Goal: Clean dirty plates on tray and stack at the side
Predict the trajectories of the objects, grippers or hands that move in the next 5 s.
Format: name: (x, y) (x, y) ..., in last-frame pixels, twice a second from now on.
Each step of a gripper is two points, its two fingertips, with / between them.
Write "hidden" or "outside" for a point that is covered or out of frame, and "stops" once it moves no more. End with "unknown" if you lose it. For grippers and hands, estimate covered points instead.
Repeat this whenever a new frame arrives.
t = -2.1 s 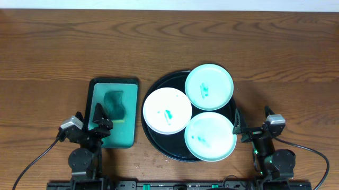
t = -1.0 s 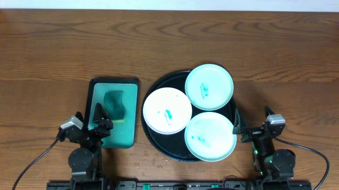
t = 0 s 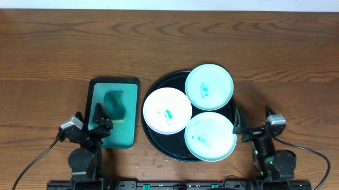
robot's left gripper: (80, 112)/(98, 104) (84, 107)/(105, 101) (76, 89)/(100, 81) (73, 94)/(98, 87) (72, 93)/(98, 87) (73, 94)/(99, 87) (73, 94)/(99, 88) (73, 94)/(99, 87) (73, 94)/(99, 88) (77, 93)/(95, 88) (91, 99)/(107, 95)
robot's right gripper: (237, 109)/(264, 105) (233, 110)/(262, 99) (230, 84)/(257, 76) (210, 94)/(236, 89) (167, 102)/(188, 87) (180, 116)/(199, 110) (178, 112)/(192, 109) (181, 111)/(195, 109) (181, 113)/(194, 110) (188, 110)/(188, 110) (188, 110)/(188, 110)

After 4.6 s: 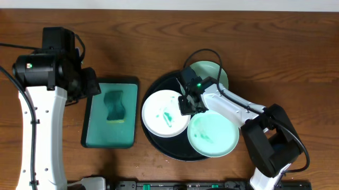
green and yellow sponge: (114, 107) (114, 107) (115, 107) (115, 107) (115, 107) (115, 107) (110, 97) (103, 84) (97, 78) (97, 77) (101, 79)
robot's left gripper: (78, 91)/(95, 87) (97, 101)/(112, 98) (108, 110)/(119, 107) (111, 112)/(121, 109) (106, 104)/(119, 100) (115, 104)/(116, 104) (116, 107)/(117, 107) (104, 87)/(106, 87) (96, 87)/(98, 87) stops

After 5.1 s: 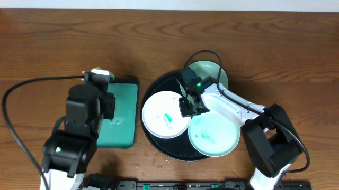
mint green plate: (204, 84) (204, 84) (204, 84) (204, 84) (204, 84) (204, 84) (202, 83) (203, 86) (204, 90) (207, 92) (210, 95)
mint green plate: (213, 132) (213, 132) (213, 132) (213, 132) (213, 132) (213, 132) (214, 132) (209, 135) (204, 139) (202, 141) (202, 143)
green and yellow sponge: (103, 79) (106, 84) (108, 109) (140, 101) (157, 107) (168, 110) (174, 125) (165, 119) (157, 113) (161, 110) (174, 109)
robot's left gripper: (99, 87)/(101, 87) (102, 87)/(104, 87) (105, 108)/(106, 108) (141, 98)/(142, 98) (157, 105)/(158, 105) (173, 107)/(174, 107) (174, 124)/(175, 123) (161, 119)/(162, 119) (147, 109)/(148, 109) (164, 96)/(165, 95) (178, 106)/(179, 106)

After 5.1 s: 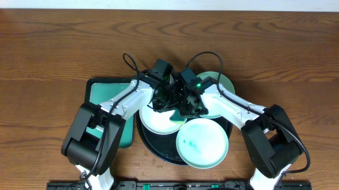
white plate: (163, 111) (163, 113) (162, 116) (160, 119) (158, 121) (161, 115) (178, 109) (174, 92) (174, 91) (180, 100) (181, 98)
mint green plate: (211, 95) (208, 93) (204, 90) stops
mint green plate: (202, 143) (205, 141) (208, 138) stops
green and yellow sponge: (177, 109) (157, 109) (113, 109) stops
robot's left gripper: (179, 107)/(180, 106) (157, 105)/(158, 105) (107, 104)/(109, 104) (111, 107)/(112, 106) (103, 112)/(120, 108) (82, 107)/(105, 97) (84, 108)/(107, 98) (87, 108)/(109, 98) stops
robot's right gripper: (186, 115)/(186, 115) (186, 115)/(186, 115) (184, 114)/(184, 114) (182, 117)/(182, 117) (180, 117)/(180, 117) (181, 113)/(181, 113) (204, 106)/(204, 106) (197, 93)/(197, 93) (200, 84)/(200, 84) (198, 87)/(198, 87) (190, 86)/(190, 86)

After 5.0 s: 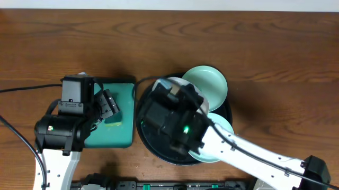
white plate: (181, 98) (183, 96) (169, 108) (183, 81) (257, 55) (270, 70) (280, 82) stops
mint green plate: (203, 89) (203, 89) (203, 89) (203, 89) (203, 89) (203, 89) (203, 89) (203, 89) (203, 89) (203, 89) (201, 81)
robot's right gripper: (190, 86)/(190, 86) (185, 88)/(185, 88) (175, 98)/(175, 98) (206, 68)/(206, 68) (296, 68)/(296, 68) (305, 91)/(305, 91) (304, 77)/(321, 94) (267, 64)/(289, 75) (227, 75)/(237, 77) (219, 80)/(227, 81) (222, 82)/(222, 82)

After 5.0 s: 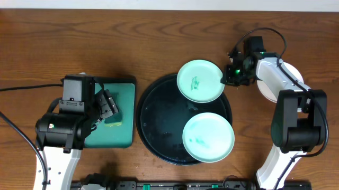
mint green plate: (201, 81) (192, 87) (184, 94) (177, 99) stops
green and yellow sponge: (113, 110) (113, 110) (113, 110) (113, 109) (111, 103) (110, 97) (98, 85) (96, 79) (110, 95) (122, 106) (151, 102)
robot's left gripper: (87, 109)/(110, 99) (87, 109)/(110, 99) (91, 107)/(113, 99) (103, 104)/(118, 100) (106, 112)/(117, 109) (112, 106)/(113, 105) (95, 86)/(96, 86) (94, 86)/(95, 86) (108, 96)/(109, 96) (116, 104)/(117, 103) (146, 91)/(147, 91)
robot's right gripper: (222, 82)/(222, 82) (213, 83)/(213, 83) (198, 93)/(198, 93) (198, 95)/(198, 95) stops

